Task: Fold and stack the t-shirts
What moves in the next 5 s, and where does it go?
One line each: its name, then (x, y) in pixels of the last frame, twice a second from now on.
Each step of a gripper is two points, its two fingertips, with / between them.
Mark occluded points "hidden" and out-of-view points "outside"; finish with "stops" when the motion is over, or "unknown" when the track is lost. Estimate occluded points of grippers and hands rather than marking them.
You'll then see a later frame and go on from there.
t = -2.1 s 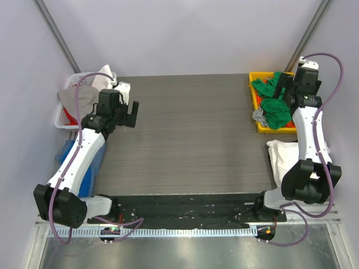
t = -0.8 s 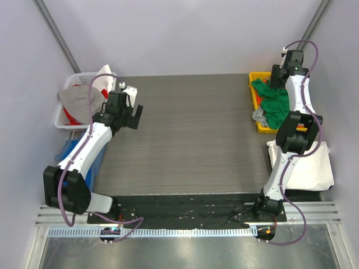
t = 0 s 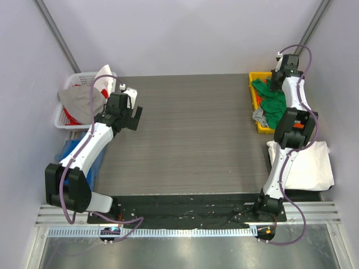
green t-shirt: (275, 103) (262, 99) (242, 96) (214, 105) (195, 120) (182, 130) stops
robot's left gripper: (113, 117)/(133, 123) (114, 118)/(134, 124) (114, 116)/(133, 122) (112, 115)/(132, 120) (103, 118)/(124, 121) (102, 118)/(124, 121) (115, 130)/(134, 137) (125, 131)/(142, 139) (139, 122)/(152, 131) (142, 125)/(151, 132) (138, 126)/(149, 131)
robot's right gripper: (272, 90)/(272, 90) (252, 64)/(252, 64) (227, 63)/(227, 63) (181, 83)/(181, 83) (156, 101)/(156, 101) (151, 116)/(156, 111) (153, 119)/(161, 111) (163, 114)/(171, 106) (163, 117)/(171, 109) (169, 122)/(175, 115) (171, 121)/(177, 115)

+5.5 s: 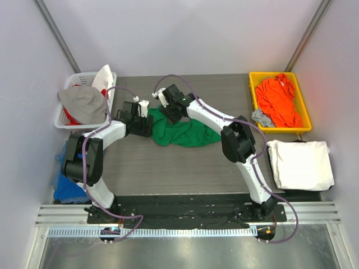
green t-shirt: (182, 130) (182, 130) (183, 129) (183, 129) (181, 127) (180, 126) (180, 129) (182, 133) (181, 132) (182, 140) (184, 140)
robot's left gripper: (140, 131)/(151, 133) (143, 128)/(151, 129) (147, 126)/(147, 126) (143, 123)/(144, 123) (136, 115)/(136, 115) (128, 93)/(128, 93) (125, 100)/(125, 100) (117, 96)/(118, 97) (114, 99)/(114, 99) (120, 122)/(120, 122) (118, 131)/(118, 131)
robot's right gripper: (172, 122)/(177, 116) (176, 121)/(181, 116) (179, 121)/(183, 117) (200, 116)/(204, 113) (211, 125)/(216, 122) (214, 138)/(218, 135) (221, 142)/(221, 142) (235, 151)/(235, 151) (240, 155)/(240, 155) (237, 161)/(237, 161) (225, 136)/(230, 131)

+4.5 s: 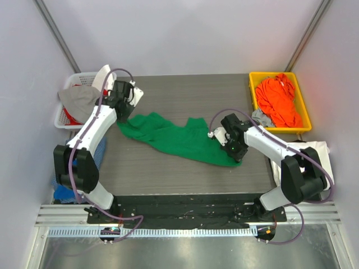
green t-shirt: (182, 140) (184, 140) (186, 141) (186, 141) (186, 141) (186, 141) (187, 140) (200, 124) (193, 109) (178, 101) (183, 115)
robot's left gripper: (119, 119)/(119, 119) (117, 130)/(118, 130) (122, 130)/(122, 130) (128, 129)/(128, 129) (128, 129)/(128, 129) (128, 129)/(128, 129) (129, 126)/(129, 126) (132, 99)/(132, 99) (121, 81)/(122, 81) (118, 68)/(119, 68) (124, 93)/(125, 93)
robot's right gripper: (238, 161)/(238, 161) (227, 141)/(231, 137) (207, 116)/(213, 111) (189, 118)/(195, 114) (185, 122)/(192, 117) (187, 121)/(189, 119) (194, 120)/(194, 120) (216, 84)/(216, 84) (230, 72)/(230, 72) (225, 76)/(225, 76) (212, 101)/(212, 101)

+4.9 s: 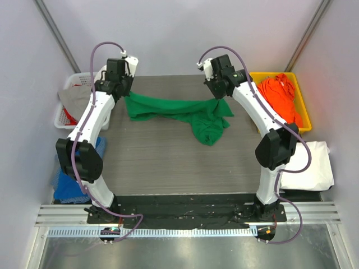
green t-shirt: (184, 114) (181, 119) (180, 120) (180, 121) (179, 121) (179, 121) (179, 121) (179, 121) (180, 121) (186, 112) (189, 94)
robot's left gripper: (124, 89)/(124, 89) (125, 95)/(125, 95) (126, 99)/(126, 99) (128, 104)/(128, 104) (128, 106)/(128, 106) (128, 106)/(128, 106) (129, 106)/(129, 106) (128, 107)/(129, 107) (129, 107)/(129, 107) (125, 90)/(125, 90) (120, 55)/(121, 55)
robot's right gripper: (217, 95)/(217, 95) (200, 122)/(200, 122) (206, 132)/(211, 127) (223, 128)/(230, 124) (221, 131)/(227, 127) (222, 131)/(228, 128) (221, 129)/(225, 127) (223, 128)/(223, 128) (230, 117)/(230, 117) (241, 91)/(241, 91) (257, 50)/(257, 50)

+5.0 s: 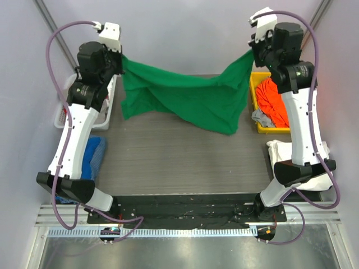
green t-shirt: (189, 95) (190, 83) (211, 87) (205, 97) (198, 95) (198, 73) (198, 83) (199, 103) (187, 72) (190, 76) (190, 81)
robot's left gripper: (120, 55)/(121, 55) (113, 48)/(113, 48) (106, 74)/(106, 74) (96, 79)/(97, 79) (109, 55)/(109, 55) (97, 47)/(97, 47) (85, 67)/(85, 67) (100, 63)/(100, 63) (97, 36)/(97, 36) (104, 68)/(104, 68) (109, 86)/(109, 86)
robot's right gripper: (257, 50)/(257, 50) (278, 34)/(278, 34) (311, 30)/(311, 30) (313, 42)/(313, 42) (288, 28)/(288, 28) (291, 23)/(291, 23) (313, 40)/(313, 40) (297, 37)/(297, 37) (274, 17)/(274, 17) (273, 39)/(273, 39) (269, 65)/(269, 65)

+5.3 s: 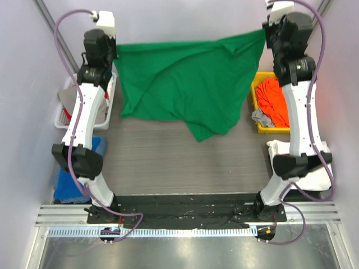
green t-shirt: (188, 82) (192, 62) (191, 76) (189, 91) (191, 57) (192, 72) (193, 103) (191, 114) (187, 128) (187, 133) (187, 137)
robot's left gripper: (107, 44)/(107, 44) (105, 40)/(106, 40) (84, 40)/(84, 40) (88, 46)/(88, 46) (98, 27)/(98, 27) (101, 47)/(101, 47) (115, 99)/(115, 99) (120, 123)/(120, 123) (118, 149)/(119, 149) (120, 158)/(120, 158) (115, 158)/(124, 169)
robot's right gripper: (276, 27)/(276, 27) (281, 18)/(281, 18) (308, 22)/(308, 22) (303, 28)/(303, 28) (292, 8)/(292, 8) (291, 19)/(291, 19) (267, 91)/(267, 91) (257, 120)/(257, 120) (251, 153)/(251, 153) (250, 181)/(255, 175) (251, 176)/(257, 169)

